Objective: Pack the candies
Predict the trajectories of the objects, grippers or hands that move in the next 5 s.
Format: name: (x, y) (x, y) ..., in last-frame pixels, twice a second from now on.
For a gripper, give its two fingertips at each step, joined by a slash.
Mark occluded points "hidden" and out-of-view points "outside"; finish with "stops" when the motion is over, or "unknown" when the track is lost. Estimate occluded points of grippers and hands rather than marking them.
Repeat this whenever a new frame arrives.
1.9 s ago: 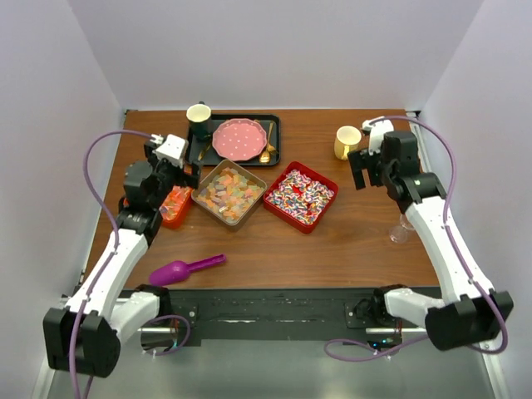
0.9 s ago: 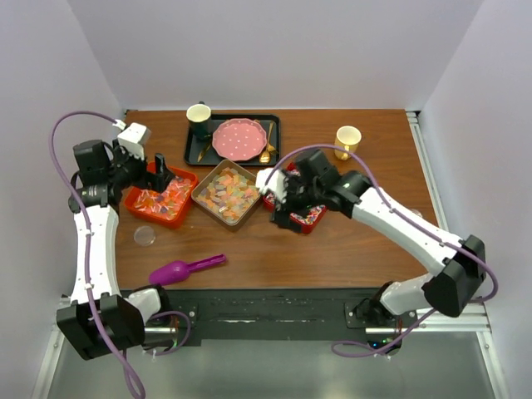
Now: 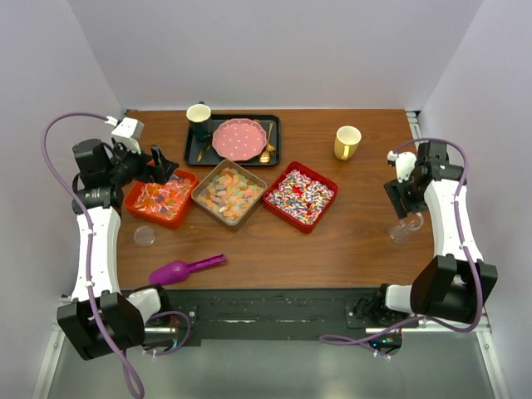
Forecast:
clear glass jar: (406, 226) (406, 226) (406, 224) hidden hidden hidden hidden (282, 270) stops
purple plastic scoop: (184, 269) (184, 269) (184, 269) (184, 269) (184, 269) (184, 269) (184, 269) (184, 269) (184, 269) (184, 269) (191, 259)
robot's left gripper: (152, 157)/(176, 163) (154, 161)/(177, 167) (155, 162)/(178, 167) (154, 161)/(177, 166) (151, 165)/(175, 172) (163, 188)/(183, 206) (165, 226)/(173, 253) (187, 239)/(186, 270) (186, 250)/(190, 276) (194, 253)/(197, 272) (219, 250)/(220, 263)
robot's right gripper: (400, 217)/(420, 209) (398, 228)/(411, 221) (397, 228)/(399, 227) (331, 223)/(332, 221) (298, 269)/(297, 267) (290, 271)/(289, 269) (289, 267)/(282, 248) (297, 227)/(299, 205) (294, 222)/(298, 200) (294, 216)/(299, 194) (300, 210)/(305, 188)

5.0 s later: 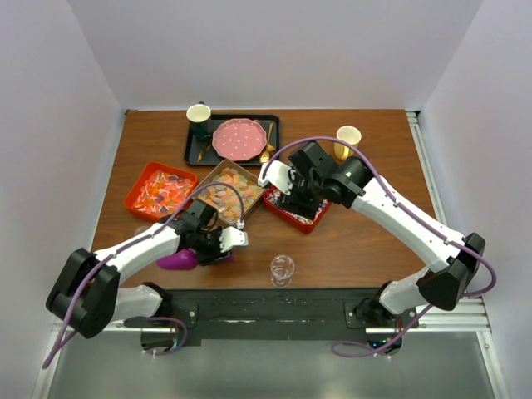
purple plastic scoop: (190, 259) (195, 254) (195, 254) (203, 243) (211, 232) (218, 222) (223, 222) (229, 219) (250, 203) (257, 196) (256, 192)
robot's left gripper: (217, 253)/(218, 262) (208, 229)/(212, 256) (181, 234)/(186, 261) (185, 244)/(188, 260) (194, 234)/(195, 250) (208, 220)/(210, 232) (215, 221)/(216, 232) (217, 218)/(218, 229) (207, 171)/(219, 194) (218, 170)/(227, 185) (222, 170)/(229, 185)
robot's right gripper: (299, 210)/(305, 189) (304, 210)/(310, 189) (305, 211)/(311, 189) (302, 214)/(308, 192) (275, 208)/(277, 183) (250, 235)/(241, 212) (247, 228)/(239, 208) (246, 220)/(243, 212) (282, 199)/(282, 193) (273, 204)/(274, 200) (273, 199)/(275, 196)

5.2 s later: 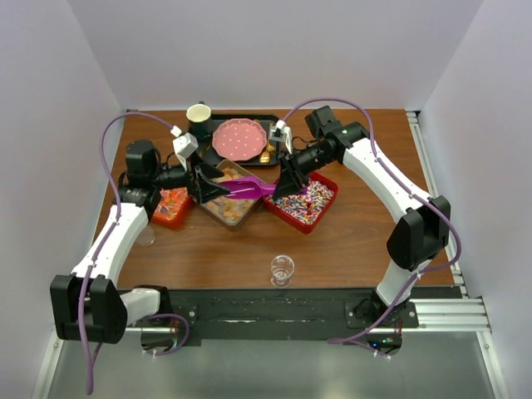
purple plastic scoop: (256, 189) (253, 184) (251, 183) (250, 183) (248, 186) (247, 187) (247, 188) (246, 188) (249, 187) (266, 179) (321, 183)
robot's left gripper: (224, 174)/(230, 189) (230, 181)/(232, 185) (234, 182)/(234, 182) (231, 185)/(232, 185) (230, 187)/(231, 187) (230, 189)/(230, 189) (231, 190)/(231, 190) (230, 190)/(231, 190) (230, 190)/(230, 190) (222, 181)/(225, 183) (228, 197)/(236, 208)
robot's right gripper: (273, 197)/(274, 194) (269, 194)/(270, 191) (269, 195)/(270, 193) (281, 182)/(288, 163) (273, 205)/(275, 178) (269, 195)/(269, 175) (264, 197)/(263, 185) (263, 197)/(262, 187) (260, 195)/(259, 186) (286, 175)/(286, 167) (332, 181)/(330, 174)

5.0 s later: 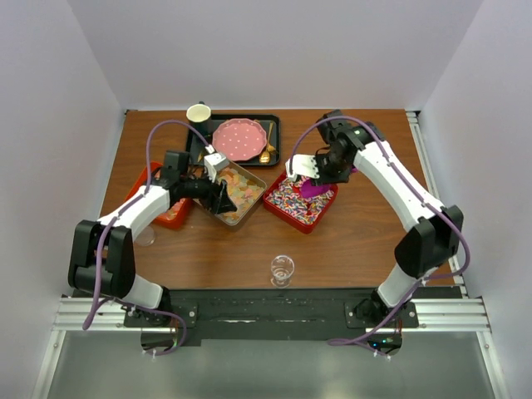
purple plastic scoop: (322, 183) (325, 184) (315, 189) (309, 193) (321, 187) (319, 190) (314, 194) (306, 201) (298, 210) (297, 210) (292, 211)
red tin of swirl candies: (300, 197) (300, 197) (300, 197) (300, 198) (300, 198) (300, 198) (297, 200) (292, 205) (289, 209) (287, 210) (281, 212)
robot's left gripper: (228, 198)/(236, 208) (226, 196)/(235, 206) (225, 198)/(234, 208) (225, 198)/(234, 207) (224, 203)/(233, 210) (230, 197)/(237, 204) (236, 194)/(242, 200) (249, 201)/(253, 206) (253, 200)/(257, 204) (253, 200)/(257, 204) (250, 196)/(254, 200)
robot's right gripper: (333, 182)/(331, 175) (337, 178)/(334, 171) (323, 185)/(319, 178) (312, 186)/(308, 180) (326, 187)/(323, 180) (325, 188)/(323, 182) (322, 191)/(320, 185) (318, 198)/(317, 192) (307, 212)/(307, 206) (304, 213)/(303, 206) (297, 213)/(296, 207)

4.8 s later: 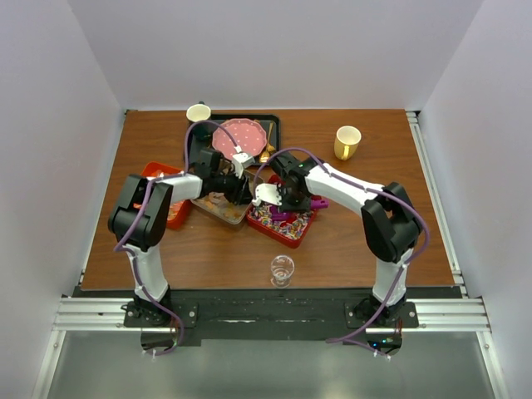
purple plastic scoop: (293, 210) (288, 213) (279, 214) (274, 212) (272, 214) (271, 216) (270, 216) (273, 215) (274, 195) (299, 219) (314, 231)
red tin of swirl candies: (283, 211) (277, 213) (269, 214) (264, 214) stops
gold tin of pastel gummies: (226, 194) (222, 194) (215, 194) (211, 193) stops
orange tin of wrapped candies: (161, 195) (159, 195) (153, 193) stops
robot's left gripper: (252, 198)/(256, 202) (248, 191)/(253, 196) (239, 190)/(244, 194) (240, 191)/(244, 196) (240, 190)/(244, 195) (231, 185)/(235, 189) (226, 188)/(230, 192) (215, 182)/(220, 188) (204, 177)/(211, 183) (205, 169)/(212, 176) (201, 170)/(209, 177)
robot's right gripper: (299, 213)/(298, 206) (292, 216)/(292, 210) (283, 217)/(283, 210) (280, 216)/(279, 210) (280, 222)/(279, 217) (276, 223)/(275, 218) (275, 223)/(275, 217) (280, 222)/(280, 216) (281, 204)/(282, 197) (310, 225)/(309, 218) (332, 234)/(330, 226)

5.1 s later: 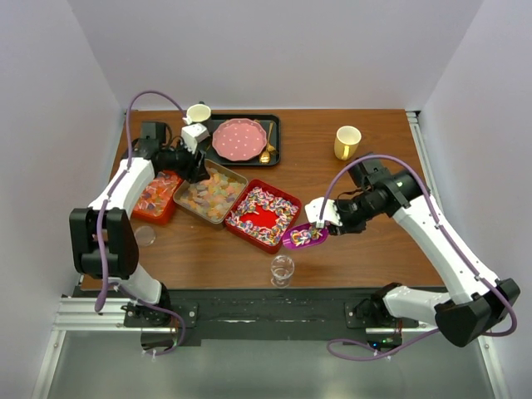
purple plastic scoop: (316, 233) (313, 238) (309, 244) (301, 248) (298, 252) hidden hidden (268, 208) (262, 199) (279, 188) hidden
robot's left gripper: (201, 169)/(209, 176) (200, 172)/(208, 179) (199, 172)/(208, 179) (196, 170)/(205, 177) (196, 170)/(205, 176) (198, 168)/(206, 175) (212, 174)/(212, 174) (235, 205)/(235, 205) (238, 199)/(238, 200) (214, 209)/(223, 215) (213, 212)/(221, 216)
robot's right gripper: (333, 233)/(331, 225) (329, 237)/(325, 230) (328, 237)/(324, 230) (322, 238)/(318, 232) (319, 241)/(314, 235) (318, 238)/(313, 231) (327, 229)/(324, 221) (281, 206)/(280, 198) (273, 202)/(272, 194) (300, 188)/(299, 181) (305, 180)/(302, 173)

